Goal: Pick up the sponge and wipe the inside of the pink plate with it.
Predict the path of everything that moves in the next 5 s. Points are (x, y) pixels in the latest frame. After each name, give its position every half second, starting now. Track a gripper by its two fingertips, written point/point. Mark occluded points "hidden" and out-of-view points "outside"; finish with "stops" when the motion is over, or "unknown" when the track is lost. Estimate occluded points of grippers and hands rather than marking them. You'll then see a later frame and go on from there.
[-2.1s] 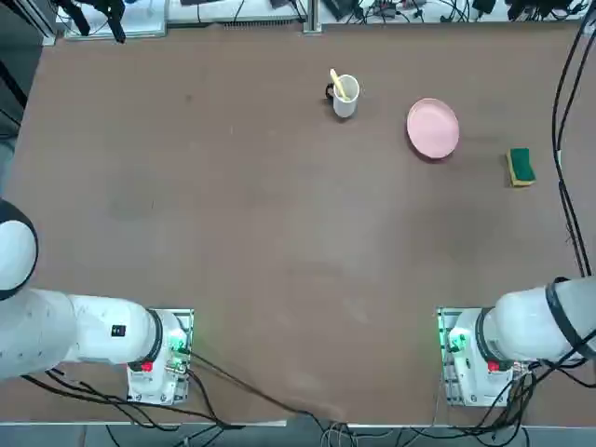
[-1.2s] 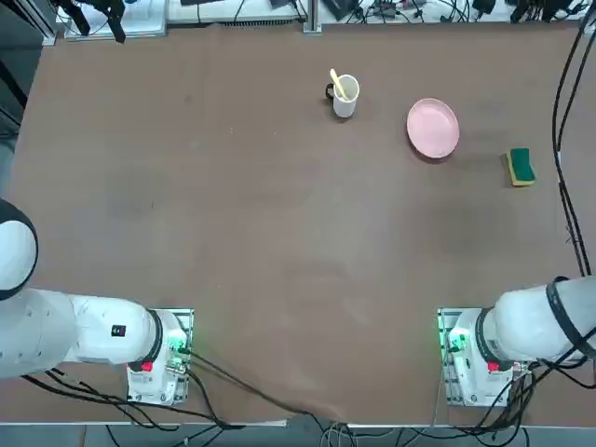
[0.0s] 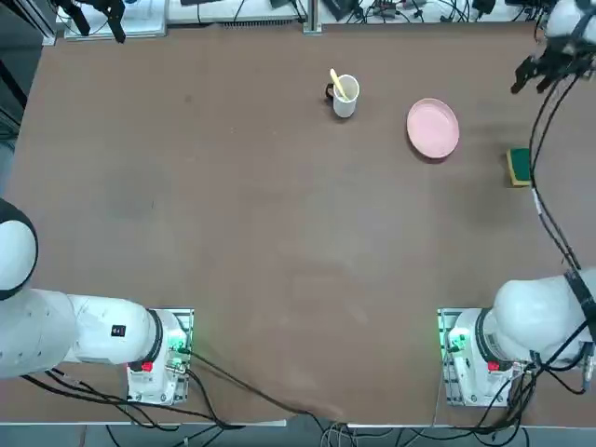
green and yellow sponge: (521, 167) (521, 167) (521, 167) (521, 167) (521, 167) (521, 168) (521, 168) (521, 156) (507, 133) (488, 115) (471, 123)
right gripper: (514, 92)/(540, 91) (508, 131)/(532, 133) (509, 147)/(532, 151) (504, 157)/(526, 160) (508, 161)/(530, 164) (509, 166)/(529, 168) (510, 169)/(524, 171) (513, 160)/(524, 162) (500, 136)/(509, 138) (481, 118)/(490, 119) (465, 125)/(474, 126)

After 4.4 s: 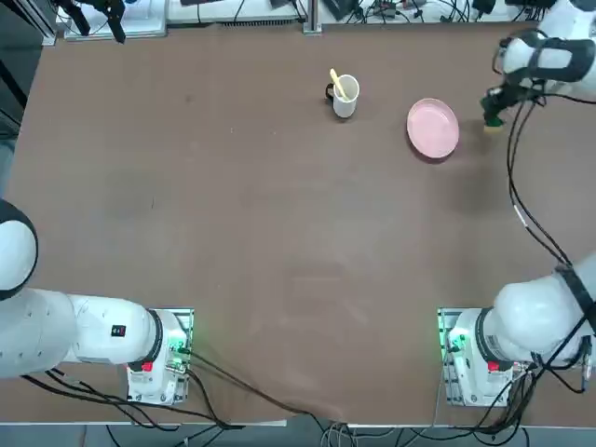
green and yellow sponge: (492, 114) (475, 121) (458, 128) (441, 135) (444, 134) (444, 130) (429, 123) (424, 126) (423, 133) (424, 138) (433, 134)
right gripper: (485, 116)/(495, 117) (469, 123)/(478, 124) (452, 130)/(461, 131) (436, 137)/(444, 138) (439, 136)/(447, 137) (439, 131)/(447, 132) (425, 124)/(433, 125) (420, 127)/(428, 128) (418, 134)/(427, 135) (419, 139)/(428, 140) (428, 135)/(437, 136)

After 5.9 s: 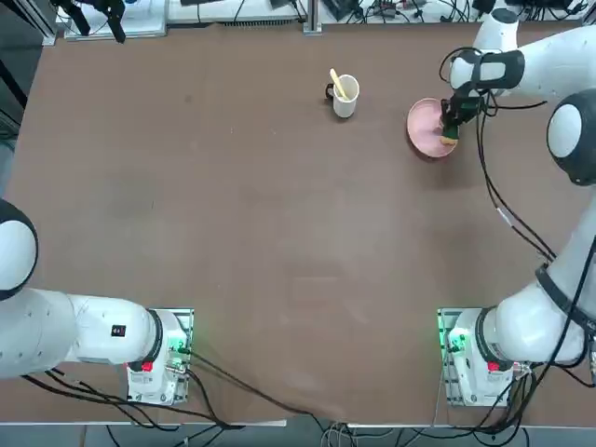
green and yellow sponge: (449, 127) (439, 123) (430, 120) (422, 118) (420, 122) (422, 131) (433, 139) (447, 136) (445, 127) (445, 112) (478, 97)
right gripper: (444, 128)/(453, 129) (435, 125)/(443, 125) (425, 121)/(434, 122) (418, 120)/(426, 121) (416, 125)/(424, 126) (417, 134)/(426, 135) (428, 142)/(437, 142) (442, 137)/(451, 138) (439, 128)/(448, 129) (439, 114)/(447, 115) (471, 98)/(480, 100)

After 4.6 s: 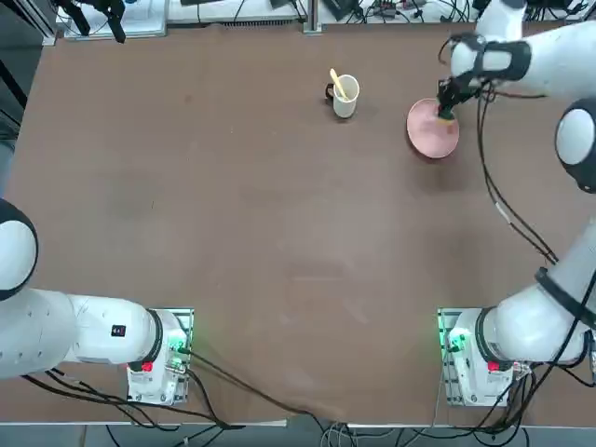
green and yellow sponge: (445, 106) (489, 94) (525, 129) (518, 160) (524, 186) (522, 191) stops
right gripper: (440, 109)/(448, 110) (481, 95)/(491, 97) (519, 131)/(528, 133) (512, 164)/(521, 166) (519, 189)/(528, 191) (514, 190)/(529, 190) (514, 165)/(539, 163) (512, 116)/(539, 113) (507, 73)/(536, 72) (494, 51)/(523, 53) (481, 30)/(510, 34)

